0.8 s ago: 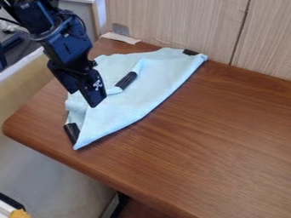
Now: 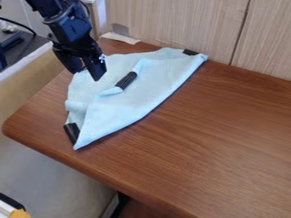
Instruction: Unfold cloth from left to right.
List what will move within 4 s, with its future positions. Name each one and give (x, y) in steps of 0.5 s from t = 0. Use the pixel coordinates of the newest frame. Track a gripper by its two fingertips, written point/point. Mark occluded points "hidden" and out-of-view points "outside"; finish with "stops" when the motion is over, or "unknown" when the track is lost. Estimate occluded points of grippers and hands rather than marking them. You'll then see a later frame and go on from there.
light blue cloth with black taped corners: (125, 88) (125, 88) (125, 88) (124, 89) (122, 91) (118, 90) (119, 99) (128, 107) (133, 112)
black robot gripper: (75, 73)/(97, 81) (93, 76)/(117, 85) (105, 81)/(124, 89) (113, 86)/(121, 90) (112, 90)/(118, 93) (114, 69)/(120, 71) (154, 85)/(161, 88) (166, 115)/(176, 120) (174, 134)/(185, 138)

